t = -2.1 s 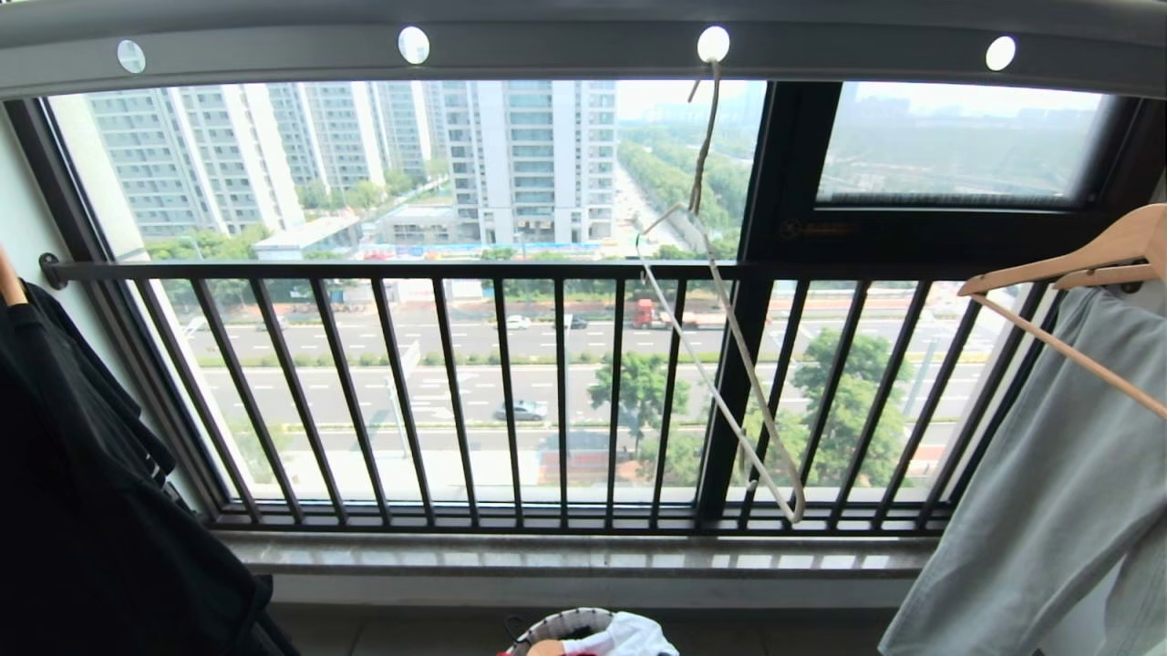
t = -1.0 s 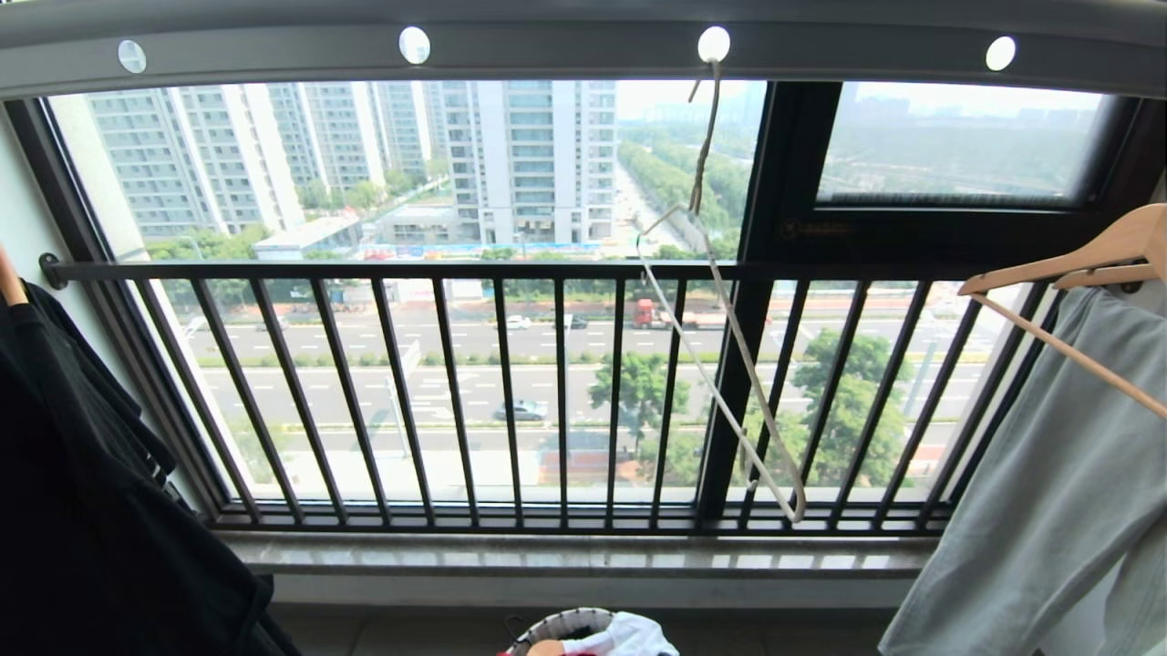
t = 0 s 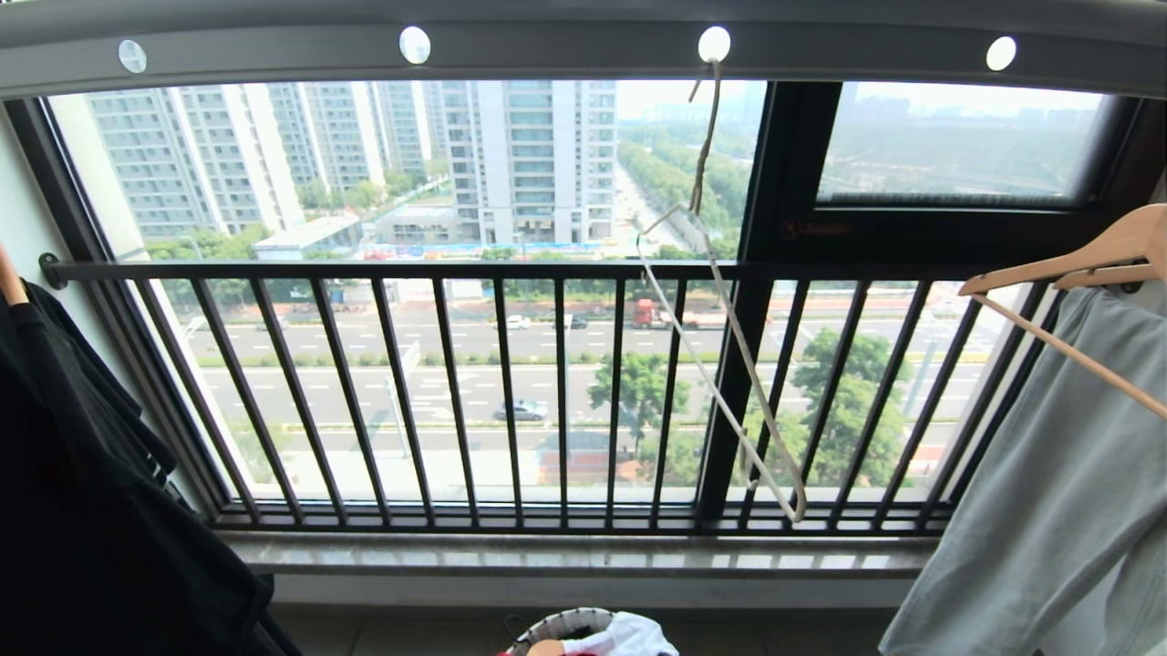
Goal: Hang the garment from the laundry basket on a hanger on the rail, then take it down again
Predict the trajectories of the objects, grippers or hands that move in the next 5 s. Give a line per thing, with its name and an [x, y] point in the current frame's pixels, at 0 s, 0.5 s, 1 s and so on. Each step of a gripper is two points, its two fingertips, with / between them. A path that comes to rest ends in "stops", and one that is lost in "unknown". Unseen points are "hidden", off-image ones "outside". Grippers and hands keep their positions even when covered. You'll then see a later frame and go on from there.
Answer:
white wire hanger: [715, 301] [715, 301] [715, 301] [715, 301] [714, 300] [718, 293] [744, 271] [775, 275] [811, 276] [885, 336] [920, 395]
robot's right gripper: outside [978, 265]/[979, 265] [772, 240]/[836, 237] [653, 268]/[755, 259] [635, 296]/[745, 280] [667, 301]/[729, 291] [704, 300]/[709, 299] [721, 292]/[726, 291] [755, 282]/[760, 281] [846, 343]/[851, 341] [913, 479]/[915, 475]

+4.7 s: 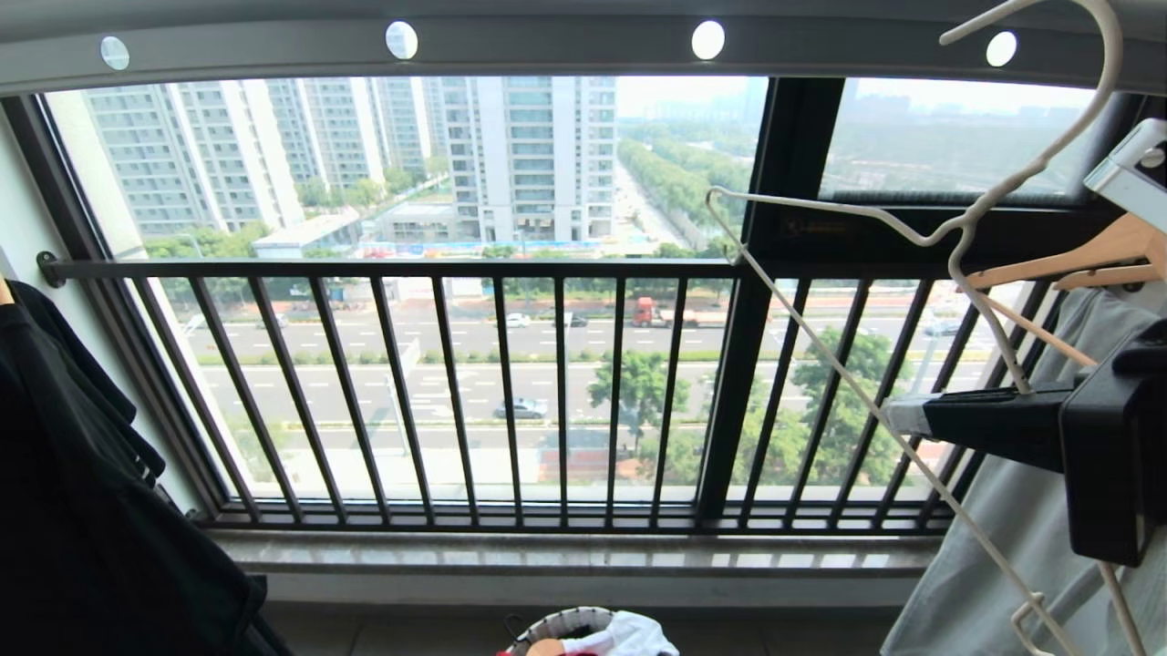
white wire hanger: [926, 374] [914, 415] [895, 413] [886, 408] [885, 410] [878, 416] stops
red garment: [542, 654] [542, 654] [542, 654] [542, 654] [542, 654] [542, 654] [540, 654] [538, 644] [536, 628] [534, 612] [533, 602]
robot's right gripper: [890, 419]/[894, 416] [902, 473]/[904, 469] [870, 449]/[873, 446] stops

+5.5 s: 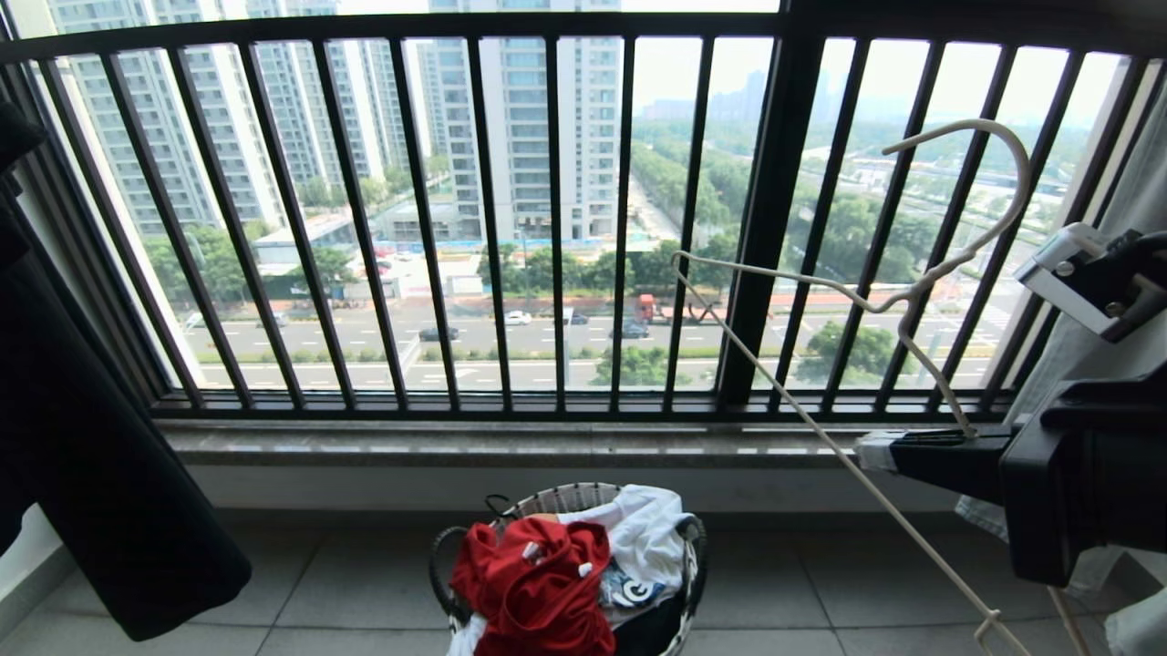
white wire hanger: [877, 417] [874, 415] [870, 412] [868, 416] [867, 421] [853, 430] [846, 417] [841, 415] [836, 419] stops
robot's left gripper: outside outside outside outside outside [114, 434]/[119, 435] [450, 438]/[453, 440] [518, 501]/[528, 507] [504, 527]/[546, 557] [501, 529]/[553, 565] [495, 535]/[551, 575]
robot's right gripper: [864, 454]/[868, 452] [856, 448]/[859, 446] [855, 450]/[859, 447] [853, 454]/[857, 451] [852, 460]/[855, 457] [845, 463]/[848, 460] [836, 443]/[839, 440] [824, 443]/[828, 441] stops

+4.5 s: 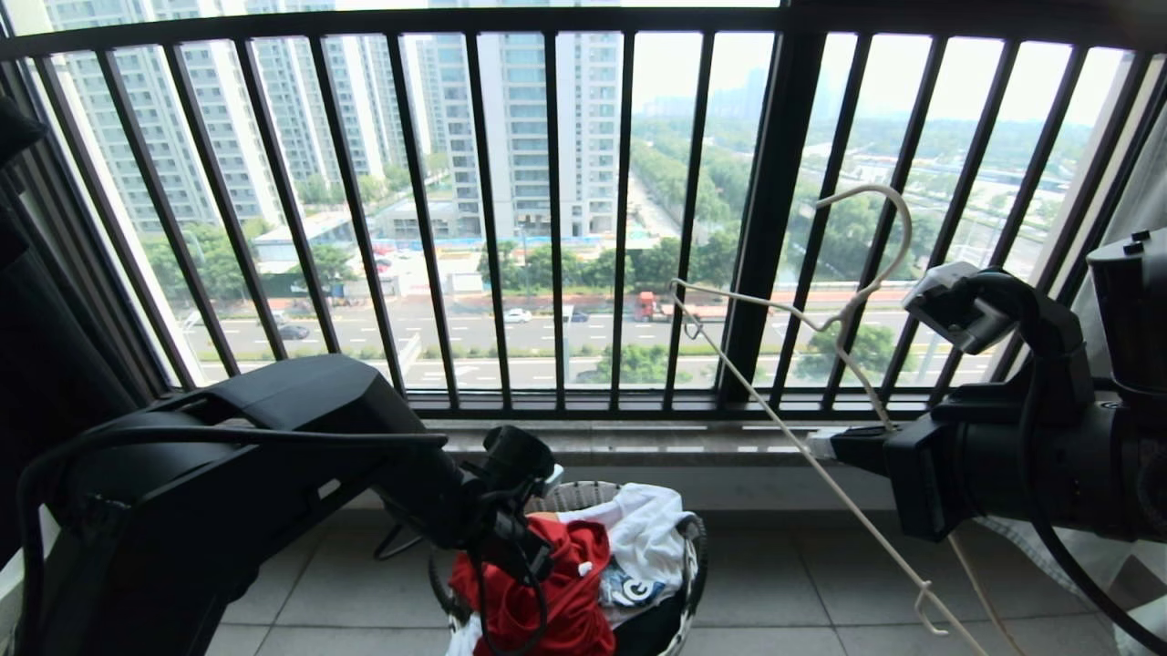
white wire hanger: [831, 423] [831, 422] [832, 420] [835, 416] [842, 408] [848, 401] stops
robot's left gripper: [501, 530]/[553, 567] [495, 533]/[550, 572] [516, 549]/[525, 556] [520, 550]/[522, 551] [493, 575]/[495, 577] [427, 602]/[429, 604] [475, 569]/[480, 572] [537, 473]/[567, 517] [571, 476]/[598, 535] [570, 516]/[607, 579] [566, 513]/[605, 580]
robot's right gripper: [818, 447]/[822, 445] [818, 447]/[822, 445] [820, 444]/[823, 442] [820, 442]/[824, 440] [825, 435]/[829, 433] [829, 429]/[832, 427] [836, 422]/[839, 421] stops

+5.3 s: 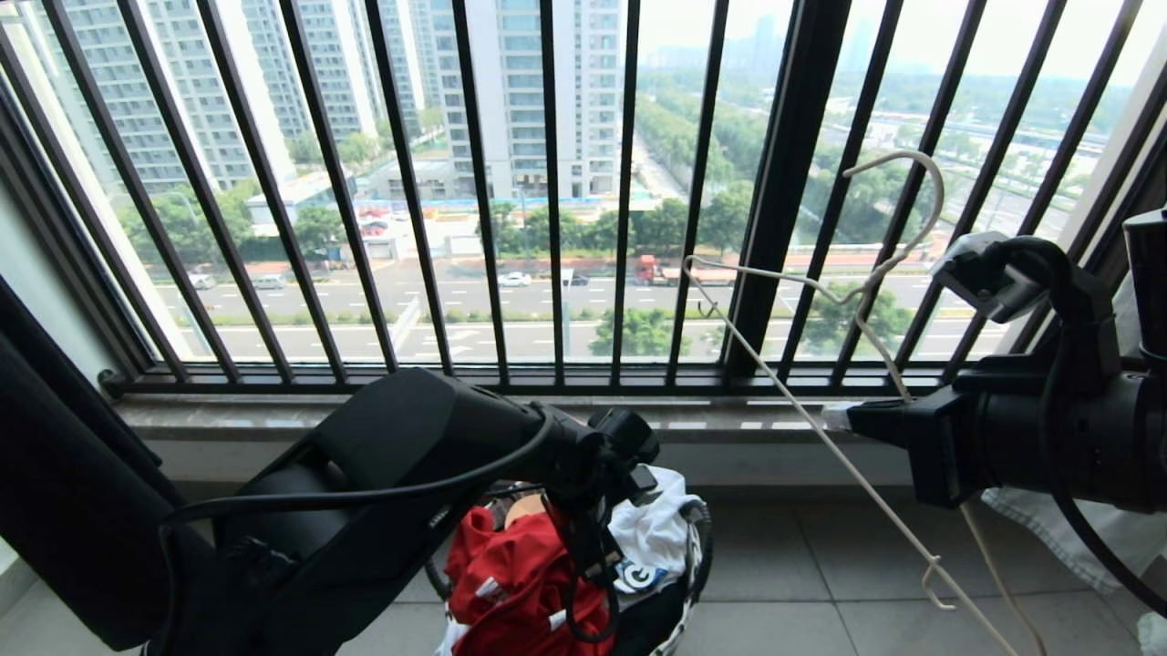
white wire hanger: [855, 392] [854, 392] [854, 392] [853, 392] [852, 394] [856, 388] [875, 371] [897, 353] stops
red garment: [527, 587] [525, 580] [522, 573] [522, 570] [522, 570] [522, 564] [531, 542] [543, 516] [542, 529] [540, 545] [546, 565]
robot's left gripper: [571, 511]/[610, 580] [580, 504]/[620, 577] [577, 487]/[617, 559] [580, 477]/[621, 545] [582, 492]/[605, 528] [585, 487]/[587, 489] [586, 416]/[590, 418] [577, 336]/[581, 337] [568, 212]/[573, 211] [539, 362]/[544, 361] [529, 478]/[532, 478]
robot's right gripper: [832, 420]/[836, 418] [832, 420]/[836, 419] [831, 421]/[835, 419] [829, 423]/[833, 421] [829, 424]/[832, 422] [833, 419]/[837, 417] [839, 414]/[843, 413] [865, 377]/[868, 375] [877, 360]/[881, 359] [876, 361]/[880, 360] [867, 368]/[871, 367]

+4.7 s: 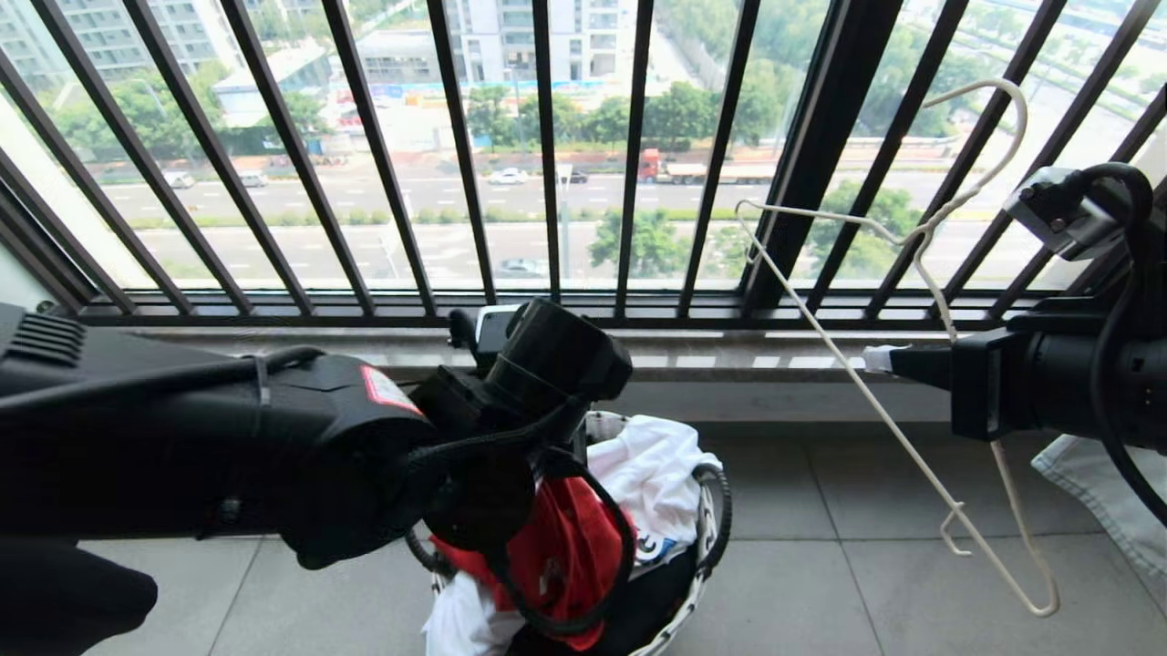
red garment: [540, 552] [550, 574] [545, 574] [544, 573] stops
robot's left gripper: [535, 425]/[539, 424] [546, 502]/[549, 503] [528, 503]/[553, 509] [500, 478]/[562, 498] [499, 454]/[566, 501] [520, 437]/[571, 507] [522, 442]/[566, 512] [529, 446]/[567, 521] [532, 454]/[563, 516] [525, 491]/[526, 494] [510, 469]/[511, 471]

